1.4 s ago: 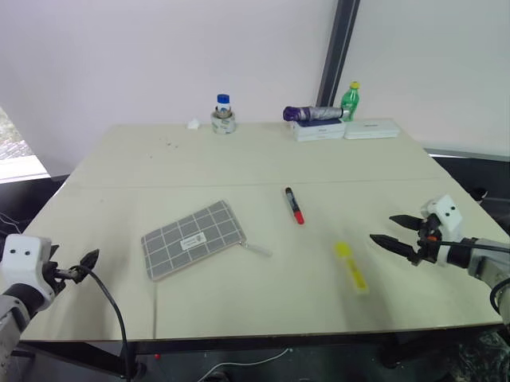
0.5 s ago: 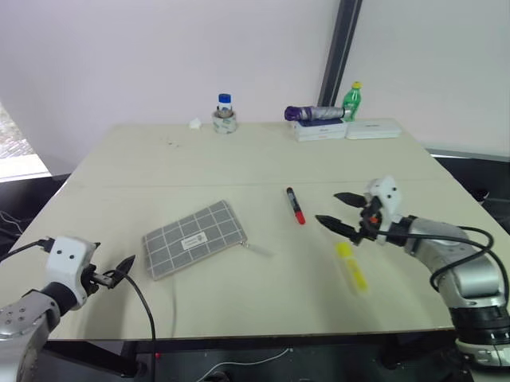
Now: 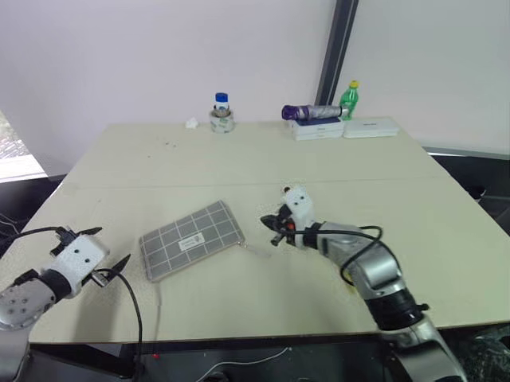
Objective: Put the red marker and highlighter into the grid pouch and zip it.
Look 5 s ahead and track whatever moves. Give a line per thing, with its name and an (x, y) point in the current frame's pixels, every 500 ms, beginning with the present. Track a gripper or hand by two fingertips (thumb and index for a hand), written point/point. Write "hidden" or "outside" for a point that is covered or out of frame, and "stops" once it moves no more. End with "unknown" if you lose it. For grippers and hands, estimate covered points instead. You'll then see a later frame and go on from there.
grey grid pouch: (193, 240) (191, 241) (189, 241) (187, 242) (184, 243) (195, 231) (218, 215) (234, 211) (241, 208) (250, 205) (252, 203)
yellow highlighter: (351, 268) (350, 267) (349, 266) (348, 266) (348, 266) hidden (342, 263) (342, 263) (342, 263) hidden hidden
left gripper: (103, 228)/(131, 254) (117, 233)/(136, 263) (130, 238)/(142, 273) (144, 240)/(152, 278) (163, 254)/(165, 275) (179, 245)/(179, 254) (195, 225)/(201, 229) (212, 223)/(218, 227) (219, 224)/(224, 228) (229, 223)/(232, 227) (234, 221)/(237, 225)
right gripper: (260, 219)/(265, 216) (250, 222)/(255, 219) (241, 226)/(245, 222) (234, 228)/(237, 225) (233, 229)/(236, 226) (248, 218)/(252, 211) (271, 209)/(290, 192) (268, 208)/(287, 193) (273, 200)/(277, 197) (227, 224)/(230, 221) (220, 229)/(223, 225)
human hand: outside outside outside (504, 230)/(492, 217) (504, 229)/(491, 216) (504, 228)/(492, 216) (496, 227)/(481, 211) (498, 228)/(484, 213) stops

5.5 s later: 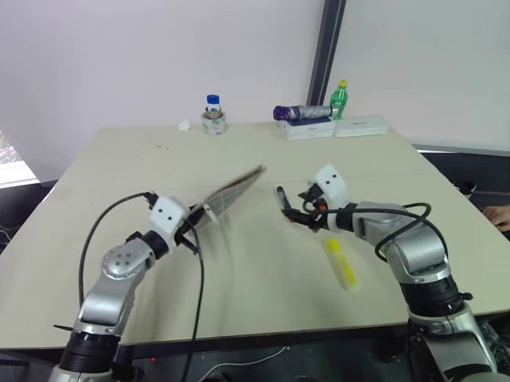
grey grid pouch: (224, 200) (218, 195) (226, 197) (237, 200) (247, 210) (257, 224) (264, 229) (268, 225) (277, 213) (280, 214) (281, 216)
red and black marker: (286, 205) (288, 204) (299, 202) (304, 208) (301, 214) (293, 225) (286, 231) (281, 226) (288, 213) (290, 214) hidden
yellow highlighter: (342, 263) (342, 264) (343, 264) (345, 264) (347, 265) (349, 266) (350, 267) (351, 268) (351, 268) (347, 259) (337, 236)
left gripper: (202, 205)/(206, 208) (195, 200)/(199, 204) (206, 208)/(210, 212) (217, 213)/(221, 218) (224, 222)/(229, 227) (231, 234)/(236, 241) (235, 240)/(240, 247) (237, 238)/(243, 245) (249, 226)/(255, 232) stops
right gripper: (280, 210)/(298, 195) (286, 208)/(303, 201) (302, 208)/(310, 203) (311, 214)/(315, 210) (308, 219)/(312, 214) (300, 228)/(304, 223) (302, 233)/(305, 215) (317, 240)/(325, 214) (349, 278)/(368, 261) (351, 275)/(358, 267) (346, 251)/(353, 240)
human hand: (497, 228)/(483, 212) (498, 228)/(483, 212) (499, 229)/(486, 213) (499, 228)/(485, 213) (502, 229)/(489, 214) (504, 229)/(491, 216) (506, 230)/(494, 217) stops

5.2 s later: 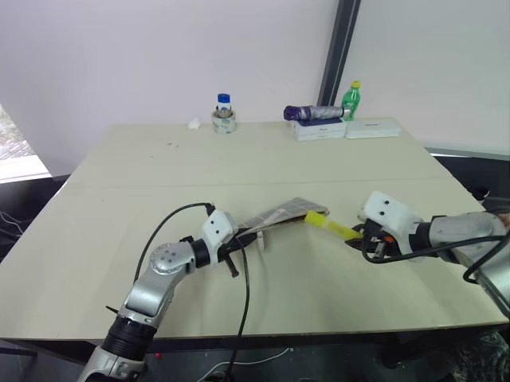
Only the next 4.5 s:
grey grid pouch: (281, 217) (283, 220) (289, 232) (291, 234) (294, 218) (298, 201) (292, 205) (286, 209) (290, 215) (294, 231)
yellow highlighter: (333, 227) (330, 236) (323, 247) (320, 253) hidden hidden hidden hidden hidden hidden
left gripper: (253, 228)/(258, 235) (254, 232)/(259, 240) (265, 249)/(267, 255) (267, 249)/(269, 255) (268, 223)/(272, 229) (276, 203)/(281, 207) (269, 206)/(273, 210) (261, 210)/(265, 213) (245, 216)/(255, 230) (210, 222)/(228, 241)
right gripper: (344, 242)/(351, 230) (340, 249)/(347, 236) (328, 257)/(335, 244) (321, 254)/(328, 234) (306, 238)/(318, 211) (292, 221)/(306, 202) (318, 201)/(328, 190) (345, 181)/(349, 178) (333, 211)/(345, 195) (329, 231)/(349, 206)

